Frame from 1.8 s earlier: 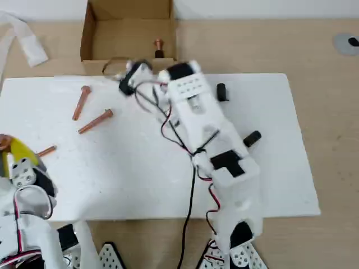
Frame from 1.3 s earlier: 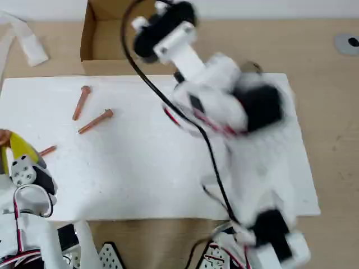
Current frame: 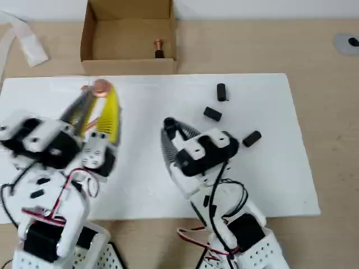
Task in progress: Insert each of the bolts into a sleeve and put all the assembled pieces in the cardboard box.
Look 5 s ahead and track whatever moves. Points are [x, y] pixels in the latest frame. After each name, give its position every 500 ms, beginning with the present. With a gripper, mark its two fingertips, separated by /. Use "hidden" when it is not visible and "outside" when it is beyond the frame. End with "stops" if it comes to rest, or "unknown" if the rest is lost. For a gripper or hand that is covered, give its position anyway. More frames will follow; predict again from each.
copper bolt: [103, 97] [121, 107] [143, 121] [141, 120] [139, 118] [142, 119] [145, 120] [147, 129] [151, 143] hidden hidden
black sleeve: [170, 125] [156, 137] [151, 142] [152, 142] [152, 142] [152, 143] [152, 143] [152, 143] [152, 144] hidden hidden
left gripper: [93, 90]/[110, 85] [111, 98]/[127, 97] [134, 113]/[150, 113] [131, 111]/[148, 112] [129, 108]/[145, 110] [132, 109]/[148, 110] [135, 109]/[150, 110] [137, 118]/[153, 119] [133, 125]/[154, 130] [85, 123]/[98, 125] [50, 121]/[56, 120]
right gripper: [163, 129]/[177, 121] [150, 141]/[163, 131] [145, 146]/[158, 136] [145, 146]/[158, 136] [145, 146]/[158, 136] [146, 146]/[158, 136] [146, 146]/[158, 137] [146, 146]/[158, 137] [146, 147]/[159, 137] [151, 113]/[164, 105] [153, 80]/[165, 74]

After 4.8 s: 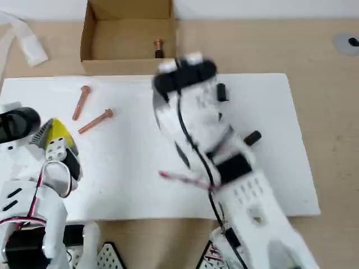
copper bolt: hidden hidden hidden hidden [138, 54] [140, 54] [147, 55] [151, 55] stops
black sleeve: hidden hidden hidden hidden [138, 57] [141, 58] [148, 57] [153, 57] stops
left gripper: [50, 120]/[56, 119] [49, 123]/[55, 122] [48, 126]/[55, 125] [47, 130]/[56, 128] [31, 137]/[47, 128] [7, 133]/[19, 130] [12, 140]/[23, 153] [18, 145]/[26, 164] [24, 145]/[27, 159] [14, 136]/[20, 144] [5, 128]/[13, 129]
right gripper: [155, 87]/[168, 81] [150, 69]/[161, 64] [144, 51]/[155, 47] [142, 53]/[157, 48] [142, 53]/[170, 42] [147, 58]/[170, 49] [150, 60]/[171, 52] [151, 62]/[171, 53] [151, 62]/[171, 53] [167, 59]/[186, 52] [182, 57]/[202, 51]

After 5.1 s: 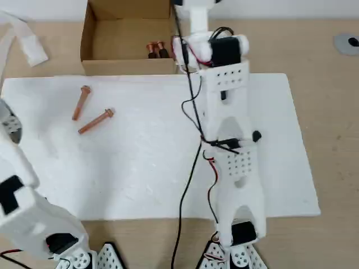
copper bolt: hidden hidden [44, 138] [49, 147] [47, 146] [45, 145] [42, 144] [40, 143] [40, 143] [38, 138] [39, 129]
left gripper: [3, 126]/[11, 126] [19, 124]/[28, 120] [35, 122]/[45, 115] [40, 128]/[50, 122] [38, 131]/[49, 125] [37, 133]/[49, 128] [36, 136]/[49, 130] [35, 138]/[49, 132] [35, 138]/[49, 132] [32, 133]/[46, 127] [30, 123]/[44, 117]
right gripper: [185, 56]/[205, 50] [199, 81]/[220, 71] [213, 106]/[236, 92] [206, 121]/[223, 108] [208, 121]/[219, 107] [209, 121]/[218, 108] [209, 120]/[217, 108] [208, 119]/[216, 108] [207, 115]/[217, 104] [211, 116]/[222, 107] [210, 126]/[222, 117]

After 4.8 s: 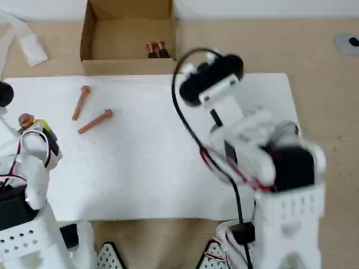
copper bolt: [35, 132] [44, 124] [66, 120] [91, 118] [113, 119] [125, 123] [123, 122] [121, 117] [124, 115] [126, 117] [127, 120]
black sleeve: [216, 117] hidden hidden hidden [139, 133] stops
left gripper: [28, 126]/[42, 120] [34, 120]/[48, 113] [52, 117]/[69, 111] [73, 115]/[94, 109] [95, 114]/[117, 111] [108, 113]/[128, 116] [107, 112]/[127, 114] [104, 110]/[123, 108] [108, 109]/[128, 108] [110, 110]/[130, 109] [112, 113]/[131, 112]
right gripper: [212, 126]/[224, 116] [206, 125]/[219, 119] [181, 129]/[194, 122] [150, 135]/[163, 125] [133, 139]/[145, 127] stops

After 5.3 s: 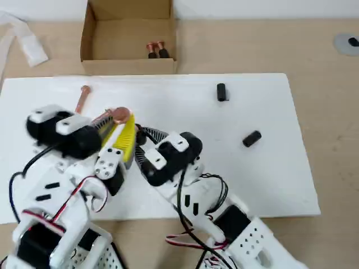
copper bolt: [128, 122] [128, 122] [133, 122] [129, 120] [125, 117] [132, 118] [146, 121] [152, 80] [153, 25] hidden hidden
black sleeve: [140, 134] [140, 136] [139, 136] [138, 135] [137, 135] [141, 131] [149, 124] hidden hidden hidden hidden
left gripper: [113, 115]/[132, 114] [113, 115]/[132, 114] [121, 114]/[138, 113] [113, 110]/[132, 110] [104, 107]/[125, 106] [102, 107]/[124, 108] [105, 110]/[126, 112] [89, 113]/[107, 113] [69, 115]/[80, 112] [72, 118]/[83, 116] [75, 121]/[86, 121]
right gripper: [134, 140]/[145, 128] [134, 141]/[145, 129] [134, 141]/[145, 129] [133, 141]/[144, 129] [132, 141]/[144, 129] [136, 136]/[148, 125] [142, 128]/[154, 117] [144, 85]/[157, 76] [141, 25]/[154, 20] [141, 31]/[153, 27] [144, 42]/[162, 36]

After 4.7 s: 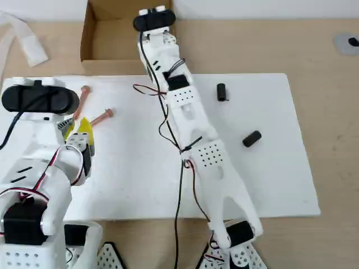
copper bolt: [81, 103] [81, 103] [81, 103] [81, 103] [81, 103] [83, 102] [85, 102] [87, 102] [78, 111] [69, 121] [63, 127]
left gripper: [73, 119]/[84, 118] [76, 123]/[87, 123] [46, 119]/[64, 116] [48, 106]/[68, 102] [59, 90]/[80, 87] [67, 89]/[85, 86] [74, 91]/[90, 89] [82, 93]/[94, 92] [75, 97]/[88, 96] [69, 102]/[82, 100] [65, 104]/[79, 102]
right gripper: [144, 42]/[156, 38] [144, 43]/[166, 35] [147, 47]/[170, 38] [166, 51]/[188, 44] [187, 55]/[209, 49] [192, 56]/[213, 50] [192, 56]/[213, 50] [192, 56]/[213, 50] [201, 72]/[222, 67] [210, 87]/[230, 84] [215, 96]/[236, 94]

